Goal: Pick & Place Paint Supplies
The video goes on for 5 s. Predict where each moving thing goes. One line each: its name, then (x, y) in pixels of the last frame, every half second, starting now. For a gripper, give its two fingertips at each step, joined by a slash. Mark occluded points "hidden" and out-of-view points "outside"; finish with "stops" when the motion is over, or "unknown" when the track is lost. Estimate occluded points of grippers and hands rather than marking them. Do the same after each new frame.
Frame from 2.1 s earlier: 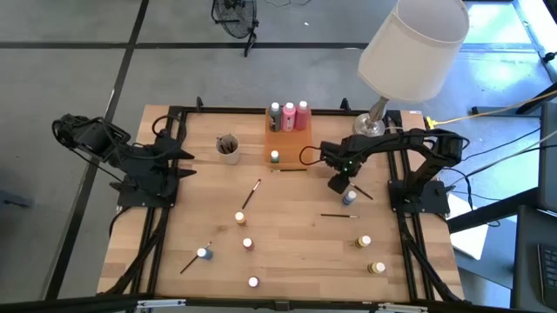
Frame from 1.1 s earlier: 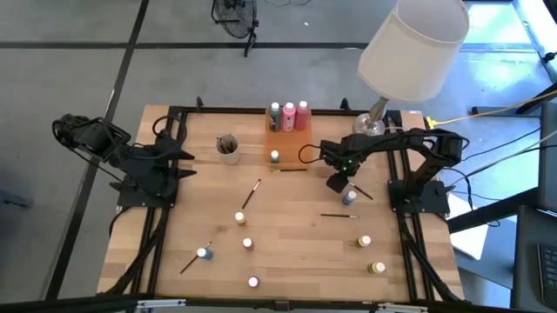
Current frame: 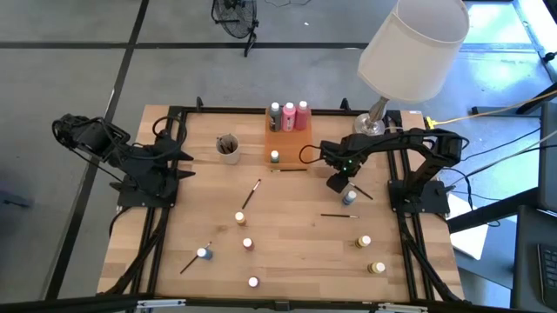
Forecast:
thin dark paintbrush: (359, 190) (359, 190) (359, 190) (356, 189) (347, 184) (327, 172) (307, 160) (285, 154) (262, 148) (251, 145) (251, 146)
robot's left gripper: (194, 160)/(196, 174) (194, 160)/(196, 174) (194, 160)/(196, 173) (194, 160)/(196, 174) (194, 160)/(196, 174) (193, 162)/(195, 175) (197, 156)/(199, 170) (213, 141)/(212, 158) (235, 139)/(236, 157) (249, 136)/(251, 154) (257, 143)/(258, 162)
robot's right gripper: (342, 186)/(348, 180) (342, 184)/(346, 179) (343, 182)/(344, 181) (343, 182)/(343, 182) (341, 178)/(341, 178) (336, 175)/(336, 175) (292, 148)/(292, 148) (263, 136)/(263, 136) (253, 140)/(253, 140) (249, 142)/(249, 142) (249, 142)/(249, 142)

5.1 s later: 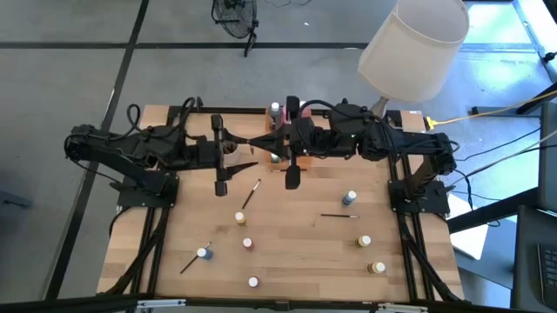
thin dark paintbrush: (251, 146) (250, 147) (250, 149) (248, 150) (230, 144) (191, 120) (200, 128) (208, 136) (214, 139) (220, 136) (224, 138)
robot's left gripper: (257, 143)/(258, 162) (257, 144)/(258, 157) (258, 148)/(258, 152) (258, 150)/(258, 152) (238, 145)/(238, 146) (193, 113)/(194, 115) (201, 129)/(202, 130) (213, 136)/(213, 137) (218, 133)/(218, 133) (222, 129)/(223, 129) (227, 131)/(227, 131)
robot's right gripper: (249, 142)/(249, 142) (248, 143)/(248, 143) (247, 145)/(247, 145) (247, 153)/(247, 148) (247, 168)/(247, 148) (251, 187)/(249, 164) (251, 188)/(249, 166) (251, 184)/(249, 163) (246, 181)/(245, 161) (247, 184)/(246, 164) (250, 190)/(249, 170)

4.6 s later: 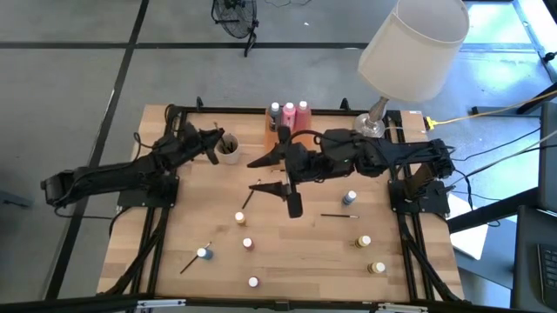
thin dark paintbrush: (221, 136) (224, 138) (225, 140) (228, 145) stops
robot's left gripper: (224, 129)/(224, 130) (227, 131)/(228, 132) (228, 133)/(229, 134) (229, 135)/(230, 137) (231, 135)/(233, 141) (224, 131)/(225, 137) (225, 145)/(224, 154) (210, 180)/(208, 187) (214, 204)/(212, 210) (219, 214)/(218, 220) (221, 217)/(217, 227)
robot's right gripper: (248, 187)/(247, 167) (251, 190)/(249, 170) (252, 185)/(250, 165) (252, 182)/(250, 162) (252, 182)/(250, 163) (253, 184)/(251, 165) (255, 198)/(252, 178) (259, 217)/(254, 196) (264, 226)/(258, 206) (268, 234)/(261, 215) (268, 234)/(261, 214)

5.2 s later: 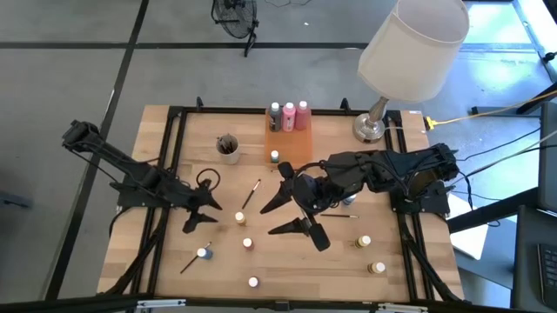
yellow paint bottle with white cap: (240, 218) (240, 218) (240, 218) (241, 219) (242, 221) (242, 220) (242, 219) (240, 217) (237, 206) (236, 191) (240, 183)
robot's left gripper: (221, 210)/(218, 222) (225, 207)/(223, 219) (233, 212)/(231, 223) (240, 217)/(237, 228) (246, 217)/(244, 228) (248, 218)/(245, 229) (248, 220)/(246, 227) (247, 221)/(245, 228) (243, 208)/(243, 215) (245, 190)/(243, 199) (241, 178)/(240, 187)
robot's right gripper: (268, 234)/(261, 214) (267, 232)/(260, 212) (267, 232)/(260, 212) (268, 233)/(261, 214) (268, 233)/(262, 214) (269, 235)/(263, 216) (270, 235)/(263, 216) (275, 242)/(266, 224) (280, 247)/(270, 229) (265, 223)/(261, 203) (263, 203)/(263, 184)

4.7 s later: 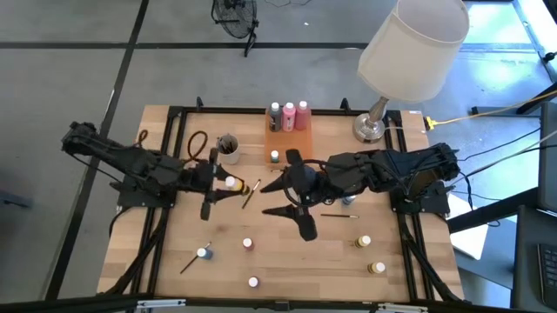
yellow paint bottle with white cap: (237, 185) (242, 182) (247, 179) (252, 176) (254, 175) hidden hidden hidden hidden hidden hidden
robot's left gripper: (244, 183)/(243, 192) (240, 178)/(239, 188) (247, 170)/(246, 179) (255, 168)/(254, 178) (259, 167)/(258, 177) stops
robot's right gripper: (262, 212)/(260, 192) (265, 202)/(266, 182) (268, 193)/(271, 172) (263, 189)/(266, 169) (259, 187)/(261, 166) (255, 186)/(258, 165) (255, 185)/(259, 164) (256, 182)/(259, 166) (255, 180)/(257, 165) (255, 177)/(257, 164) (256, 175)/(257, 165)

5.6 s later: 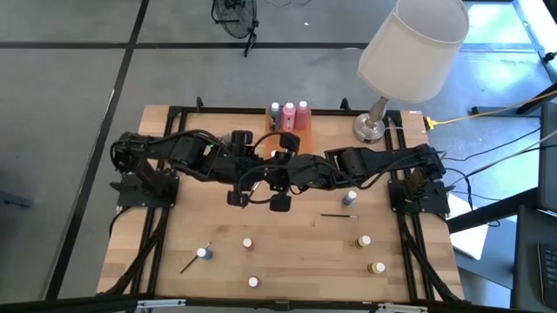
yellow paint bottle with white cap: hidden (264, 172) hidden (307, 156) (294, 148) (288, 151) (297, 150) (309, 148) hidden (323, 154) (295, 152)
robot's left gripper: (260, 160)/(259, 174) (258, 157)/(256, 174) (243, 156)/(242, 174) (218, 151)/(217, 169) (202, 162)/(202, 177) (201, 183)/(197, 198) (203, 181)/(200, 196) (210, 169)/(210, 183) (213, 176)/(213, 190) stops
robot's right gripper: (257, 175)/(258, 166) (260, 175)/(263, 165) (279, 169)/(283, 160) (291, 153)/(296, 148) (286, 141)/(292, 137) (284, 145)/(290, 141) (290, 145)/(294, 140) (310, 141)/(314, 135) (348, 128)/(353, 123) (317, 151)/(321, 147) (294, 149)/(298, 144)

